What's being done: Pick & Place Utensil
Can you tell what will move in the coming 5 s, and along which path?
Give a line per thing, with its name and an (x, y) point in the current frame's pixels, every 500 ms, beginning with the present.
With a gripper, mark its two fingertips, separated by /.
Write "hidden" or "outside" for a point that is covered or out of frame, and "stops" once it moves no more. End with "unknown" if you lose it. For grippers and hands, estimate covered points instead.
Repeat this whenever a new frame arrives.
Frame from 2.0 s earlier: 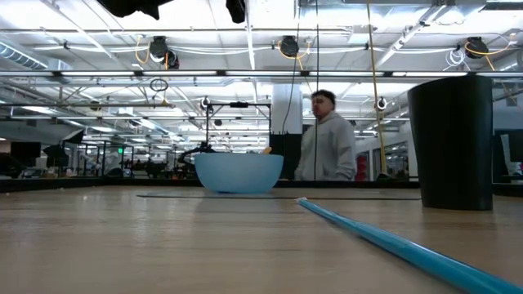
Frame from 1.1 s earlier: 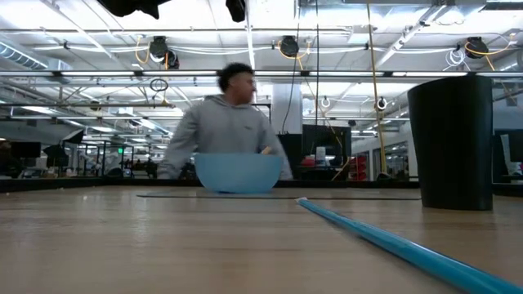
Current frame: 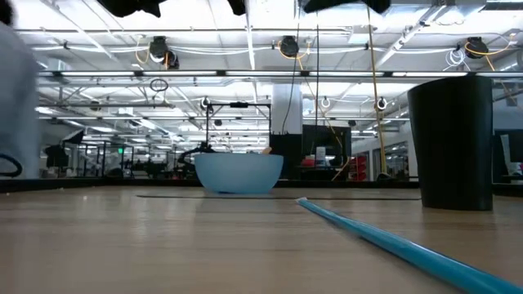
pink-handled fork: hidden (286, 25) (263, 72) (241, 124) (236, 149) (236, 151) (247, 163) stops
wooden-handled utensil: (250, 166) (250, 166) (250, 166) (250, 166) (255, 164) (266, 164) stops
robot's left gripper: outside outside (259, 61)/(260, 59) (242, 102)/(243, 101) (246, 130)/(247, 130) (245, 131)/(246, 130) (243, 132)/(249, 127) (254, 104)/(261, 94) (251, 20)/(252, 4) outside outside
robot's right gripper: outside/(305, 8) outside/(320, 27) outside/(336, 22) outside outside outside outside outside outside/(409, 13) (444, 49)/(433, 74) (434, 93)/(430, 112)

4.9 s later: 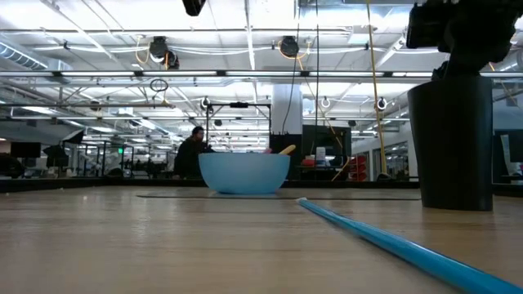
black cup: (453, 142) (453, 142) (458, 143) (457, 136) (452, 131) (448, 110) (413, 65) (378, 33) (359, 29) (341, 24) (324, 69)
robot's right gripper: (434, 89)/(430, 110) (433, 103)/(431, 115) (433, 113)/(432, 120) (433, 116)/(433, 117) (432, 115)/(432, 116) (427, 101)/(427, 101) (403, 60)/(403, 60) (375, 31)/(375, 31) (361, 18)/(361, 18) (353, 22)/(353, 22) (331, 62)/(331, 63)

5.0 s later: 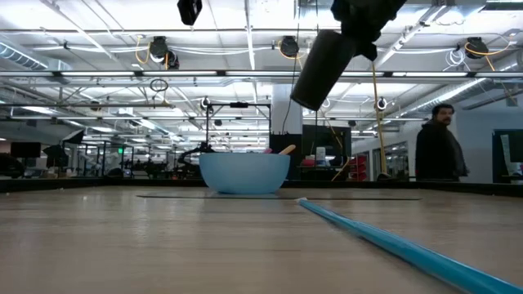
black cup: (324, 69) (316, 84) (322, 118) (321, 139) (316, 151) (315, 154) stops
robot's right gripper: (331, 62)/(331, 63) (323, 76)/(323, 76) (331, 102)/(331, 102) (322, 129)/(322, 129) (317, 135)/(317, 135) (320, 137)/(321, 138) (320, 137)/(321, 138) (316, 140)/(317, 140) (323, 144)/(325, 145) (321, 140)/(324, 141) (324, 138)/(327, 140)

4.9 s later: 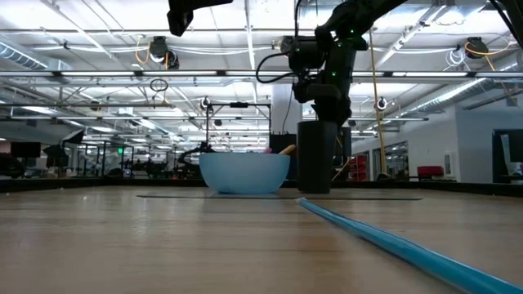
robot's left gripper: outside outside outside outside (235, 5)/outside (252, 94)/(245, 68) (293, 103)/(290, 89) (294, 84)/(288, 72) (234, 79)/(226, 61) (202, 30)/(194, 14) outside
robot's right gripper: (322, 140)/(326, 142) (322, 121)/(326, 125) (327, 103)/(334, 111) (339, 49)/(346, 63) (372, 1)/(369, 30) (402, 22)/(395, 63) (408, 22)/(400, 60) (405, 7)/(397, 49) (378, 3)/(370, 49) (308, 89)/(321, 123) (294, 143)/(324, 163)

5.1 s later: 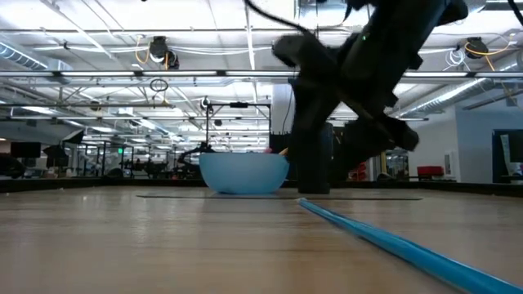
blue wrapped straw: (407, 249) (407, 249) (407, 249) (407, 249) (407, 249) (407, 249) (407, 249) (407, 249) (417, 218) (419, 211) (413, 180)
robot's right gripper: (288, 148)/(321, 168) (296, 181)/(328, 195) (298, 182)/(322, 191) (288, 143)/(309, 152) (258, 157)/(280, 168) (279, 165)/(300, 169) (291, 174)/(312, 177) (308, 201)/(330, 204) (337, 206)/(338, 206) (336, 206)/(336, 206) (321, 171)/(321, 171)

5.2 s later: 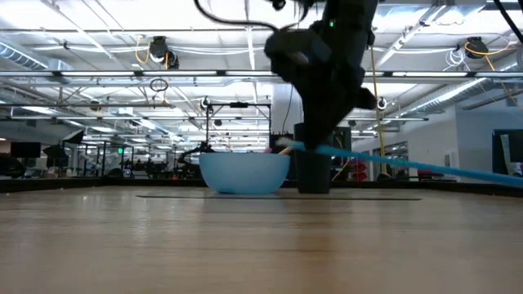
blue wrapped straw: (410, 164) (386, 96) (354, 73) (325, 50) (317, 32) (302, 23) (298, 25) (308, 52) (317, 80) (322, 101) (320, 116)
robot's right gripper: (310, 146)/(310, 146) (287, 58)/(287, 58) (282, 19)/(282, 19) (281, 1)/(281, 1) outside outside outside outside (322, 23)/(322, 23) (326, 42)/(326, 42) (321, 56)/(321, 56)

